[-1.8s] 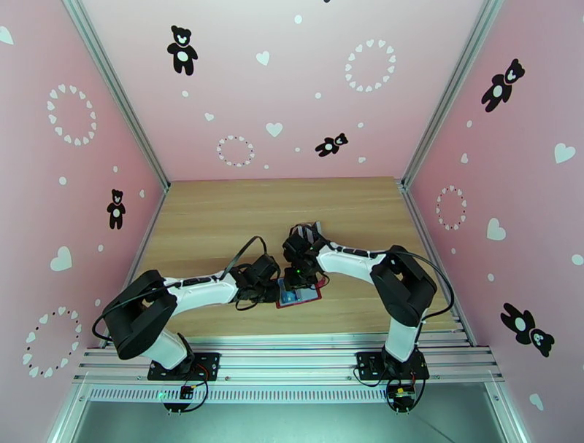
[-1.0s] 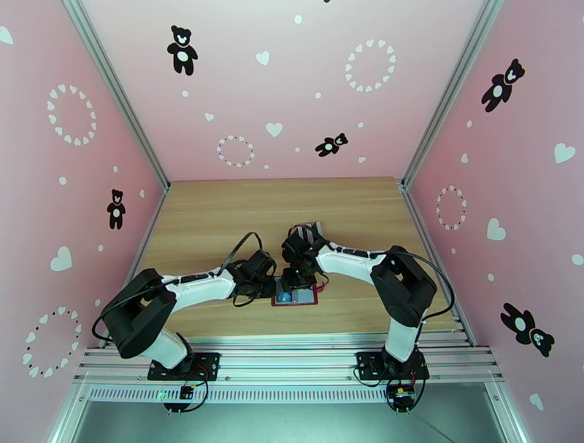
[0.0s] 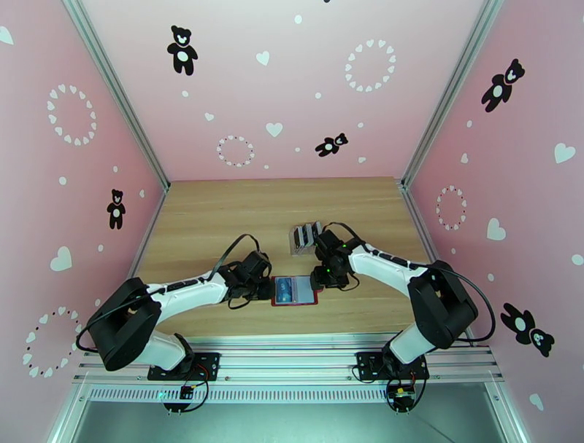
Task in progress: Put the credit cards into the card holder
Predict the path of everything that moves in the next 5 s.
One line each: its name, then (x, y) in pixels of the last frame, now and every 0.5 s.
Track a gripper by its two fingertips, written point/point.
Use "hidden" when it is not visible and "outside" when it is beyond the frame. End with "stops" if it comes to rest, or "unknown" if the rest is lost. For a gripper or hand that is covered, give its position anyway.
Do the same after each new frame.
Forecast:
red card holder: (295, 291) (294, 291) (294, 291) (294, 289) (293, 289) (291, 289) (288, 288) (285, 287) stops
left gripper: (274, 292)/(274, 288) (275, 293)/(275, 289) (276, 294)/(276, 291) (276, 294)/(276, 291) (276, 294)/(276, 290) (275, 294)/(275, 290) (275, 294)/(275, 290) (275, 294)/(275, 290) (265, 294)/(265, 291) (257, 294)/(257, 290) (255, 292)/(255, 288)
right gripper: (312, 284)/(311, 281) (314, 285)/(314, 281) (317, 285)/(316, 281) (316, 282)/(315, 277) (315, 279)/(314, 275) (310, 278)/(309, 274) (300, 277)/(299, 273) (289, 276)/(288, 273) (275, 277)/(274, 273) (264, 277)/(263, 274) (263, 277)/(262, 273)

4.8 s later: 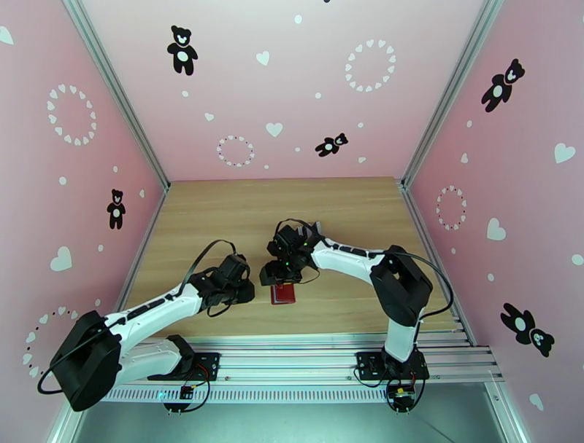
red card holder: (283, 288) (282, 288) (282, 287) (282, 287) (282, 287) (282, 287) (281, 287) (281, 285) (281, 282) (281, 279) (293, 268)
left gripper: (254, 293)/(254, 289) (256, 290)/(256, 287) (259, 288)/(259, 284) (266, 287)/(266, 283) (277, 286)/(277, 282) (276, 289)/(276, 285) (273, 291)/(273, 288) (272, 291)/(272, 288) (271, 291)/(271, 287) (271, 291)/(271, 287) (265, 287)/(265, 283)
right gripper: (262, 280)/(261, 276) (265, 274)/(264, 270) (268, 269)/(267, 264) (277, 273)/(275, 266) (289, 282)/(286, 274) (295, 288)/(288, 279) (295, 289)/(286, 280) (292, 286)/(284, 279) (289, 282)/(284, 276) (285, 278)/(283, 274) (292, 269)/(290, 266)

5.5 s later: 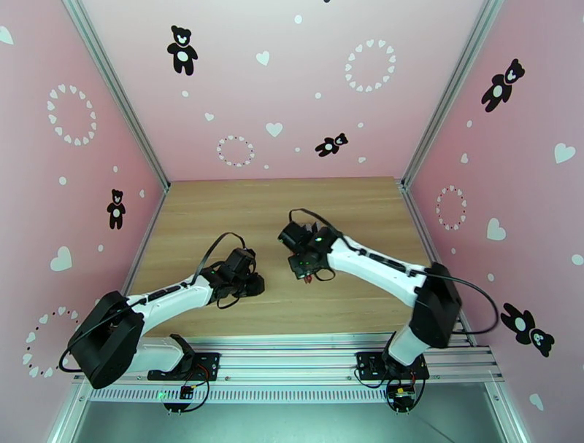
red card holder: (305, 267) (301, 275) (297, 281) stops
left gripper: (264, 286)/(264, 283) (259, 287)/(259, 283) (256, 287)/(256, 283) (257, 287)/(257, 283) (268, 285)/(268, 281) (284, 282)/(284, 279) (288, 281)/(288, 277) (291, 275)/(291, 272) (293, 271)/(293, 268) (292, 272)/(292, 269) (290, 279)/(290, 275)
right gripper: (300, 272)/(297, 270) (298, 280)/(294, 279) (294, 287)/(290, 288) (289, 290)/(282, 293) (290, 280)/(283, 281) (303, 271)/(300, 267) (302, 270)/(301, 266) (305, 270)/(303, 266) (309, 270)/(307, 267) (313, 272)/(311, 268) (313, 274)/(311, 270)

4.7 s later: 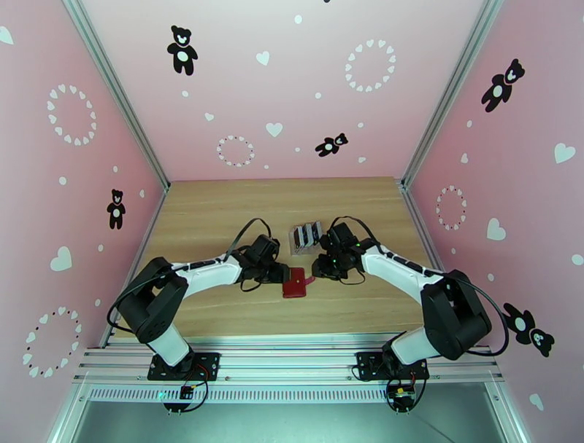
right gripper: (314, 273)/(312, 269) (313, 274)/(311, 271) (313, 274)/(312, 271) (313, 275)/(312, 272) (314, 276)/(313, 272) (314, 276)/(313, 273) (312, 275)/(311, 271) (305, 275)/(304, 271) (300, 277)/(299, 273) stops

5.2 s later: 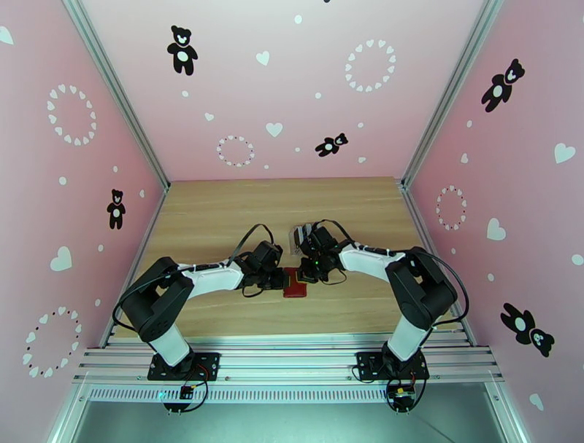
left gripper: (290, 283)/(290, 280) (290, 283)/(290, 280) (290, 283)/(290, 280) (289, 272)/(289, 269) (282, 261)/(282, 258) (256, 252)/(256, 248) (231, 242)/(231, 238) (223, 241)/(223, 237) (221, 243)/(220, 239) stops
right gripper: (297, 277)/(297, 273) (297, 277)/(297, 273) (297, 277)/(296, 273) (296, 266)/(295, 263) (301, 257)/(300, 253) (328, 251)/(327, 247) (354, 245)/(354, 241) (357, 244)/(357, 241) (354, 246)/(354, 242) stops

